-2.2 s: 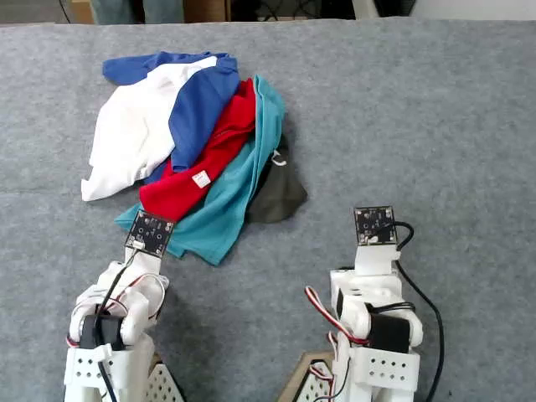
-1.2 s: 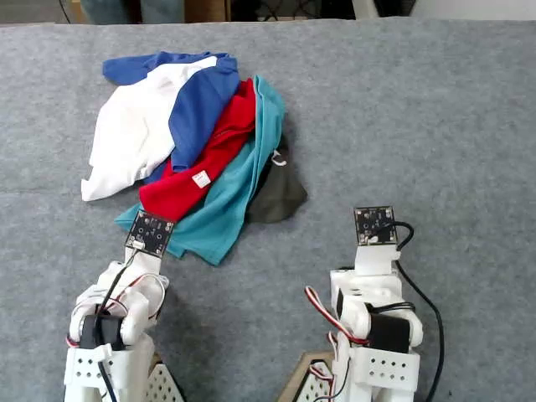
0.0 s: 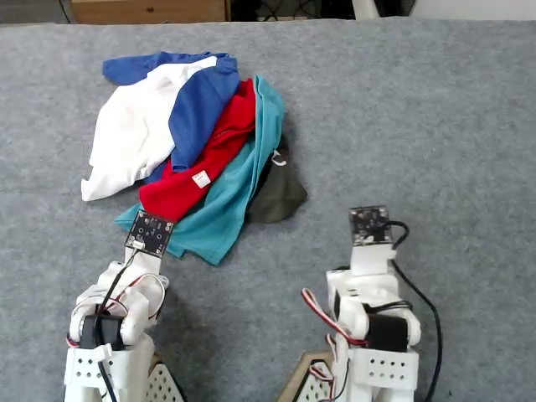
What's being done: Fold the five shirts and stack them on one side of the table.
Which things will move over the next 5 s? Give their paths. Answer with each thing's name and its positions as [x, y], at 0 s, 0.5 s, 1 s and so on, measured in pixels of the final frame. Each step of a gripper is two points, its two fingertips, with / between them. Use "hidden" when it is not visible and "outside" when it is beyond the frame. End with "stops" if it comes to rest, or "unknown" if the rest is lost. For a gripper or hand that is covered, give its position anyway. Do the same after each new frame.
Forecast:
white shirt: [141, 126] [141, 126] [141, 126] [141, 126] [141, 126] [141, 126] [141, 126] [141, 126] [141, 126] [138, 121] [135, 107]
left gripper: [149, 270]/[156, 272] [149, 270]/[156, 272] [149, 270]/[156, 272] [142, 269]/[148, 271] [126, 267]/[133, 268] [113, 264]/[120, 264] [111, 261]/[119, 261] stops
right gripper: [363, 266]/[355, 267] [322, 203]/[312, 206] [281, 157]/[269, 164] [213, 122]/[198, 130] [214, 118]/[193, 129] [212, 116]/[186, 128] [197, 120]/[170, 134] [183, 124]/[154, 139] [168, 119]/[155, 127] [153, 93]/[146, 98] [157, 35]/[150, 40]

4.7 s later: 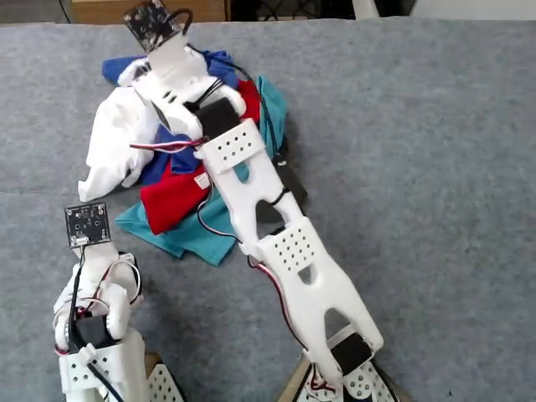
white shirt: [137, 117] [134, 100] [194, 196] [194, 196] [194, 196] [196, 192] [299, 145] [403, 192] [421, 209] [418, 213] [415, 216]
left gripper: [110, 259]/[117, 258] [110, 259]/[117, 258] [110, 259]/[117, 258] [110, 259]/[117, 258] [110, 259]/[117, 258] [110, 259]/[117, 258] [110, 259]/[117, 258] [112, 257]/[120, 257] [139, 226]/[149, 226] [172, 186]/[184, 188] [190, 154]/[205, 156]
right gripper: [147, 77]/[141, 82] [164, 7]/[156, 13] [448, 18]/[438, 18] [285, 52]/[261, 55] [223, 155]/[204, 163] [235, 156]/[225, 161] [369, 78]/[360, 80] [422, 143]/[415, 142] [417, 182]/[409, 180] [403, 204]/[396, 202] [392, 221]/[384, 220]

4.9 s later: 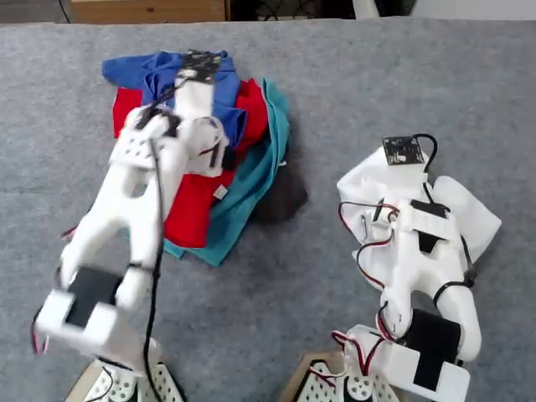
blue shirt: [180, 109] [164, 102] [147, 95] [112, 86] [93, 90] [91, 93] [89, 92] stops
red shirt: [196, 161] [180, 148] [165, 136] [121, 132] [101, 150] [97, 154] [90, 149] [83, 144] [77, 139] stops
teal shirt: [214, 184] [194, 184] [174, 184] [135, 189] [118, 197] [118, 198] [118, 194] [118, 188] [119, 184] stops
dark grey shirt: [233, 164] [233, 164] [233, 164] [233, 164] [233, 164] [233, 164] [187, 155] [131, 143] [85, 141] [85, 169] [82, 171]
left gripper: [198, 155]/[213, 157] [160, 150]/[172, 151] [122, 145]/[132, 144] [53, 146]/[60, 142] [42, 139]/[60, 128] [185, 154]/[215, 155] outside outside outside [40, 146]/[64, 135] [142, 172]/[169, 171]

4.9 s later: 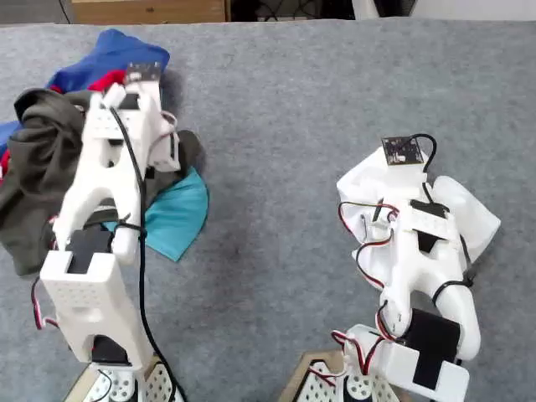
white shirt: [415, 216] [415, 216] [415, 216] [415, 216] [415, 216] [415, 216] [415, 216] [415, 216] [330, 203] [251, 231] [245, 252]
blue shirt: [87, 89] [87, 89] [84, 88] [79, 87] [76, 88] [70, 90] [64, 92] [20, 116] [75, 111] stops
red shirt: [77, 139] [75, 138] [62, 125] [45, 106] [41, 109] [33, 117] [25, 126] [8, 178] [27, 131] stops
teal shirt: [119, 184] [112, 179] [80, 161] [43, 141] [43, 149] [34, 162] [25, 174] [13, 209] [15, 194] stops
dark grey shirt: [84, 171] [75, 170] [70, 169] hidden hidden hidden hidden hidden hidden hidden hidden
left gripper: [147, 172]/[178, 171] [118, 174]/[136, 172] [100, 176]/[111, 173] outside [7, 154]/[18, 145] [23, 140]/[34, 133] [40, 126]/[50, 122] outside outside outside outside
right gripper: [392, 221]/[384, 220] [392, 221]/[384, 220] [392, 221]/[384, 220] [392, 221]/[384, 220] [392, 221]/[384, 220] [392, 221]/[384, 220] [392, 221]/[384, 220] [393, 222]/[385, 221] [258, 186]/[251, 191] [264, 191]/[257, 196] [316, 214]/[310, 219]

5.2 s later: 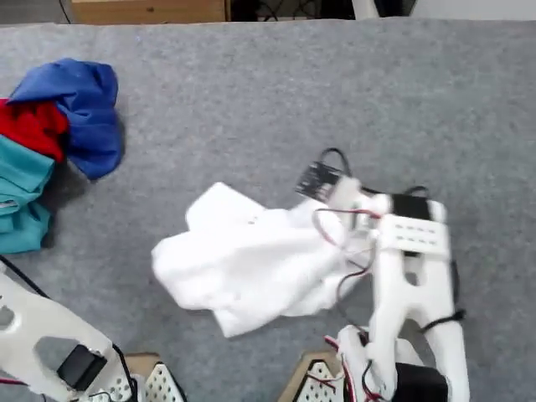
white shirt: [261, 259] [289, 264] [289, 264] [289, 264] [289, 264] [289, 264] [290, 263] [291, 263] [287, 250] [297, 217] [320, 219]
right gripper: [348, 228]/[344, 233] [399, 238]/[390, 253] [271, 216]/[266, 231] [176, 226]/[177, 247] [175, 238]/[181, 261] [181, 239]/[187, 260] [188, 236]/[192, 250] [193, 234]/[196, 240] [182, 186]/[183, 193] [296, 98]/[292, 103] [428, 132]/[422, 132]

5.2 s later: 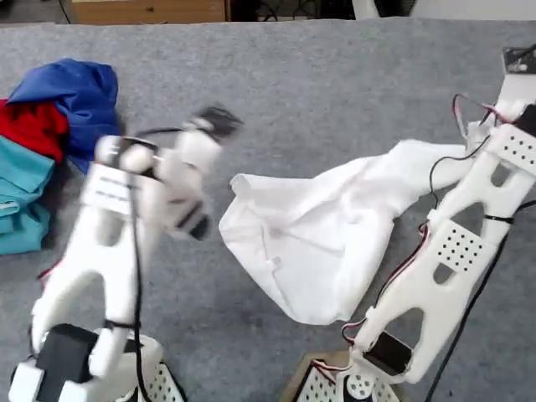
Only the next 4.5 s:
left gripper: [188, 214]/[196, 223] [246, 221]/[255, 230] [260, 224]/[269, 236] [245, 204]/[259, 219] [240, 191]/[254, 208] [237, 185]/[252, 203] [238, 185]/[251, 199] [240, 186]/[250, 196] [239, 185]/[247, 193] [235, 183]/[241, 190]
right gripper: [479, 159]/[472, 157] [455, 161]/[448, 158] [452, 162]/[446, 159] [451, 161]/[444, 158] [448, 160]/[441, 157] [448, 160]/[441, 157] [448, 160]/[442, 157] [449, 159]/[442, 157] [446, 159]/[439, 157] [438, 159]/[431, 157]

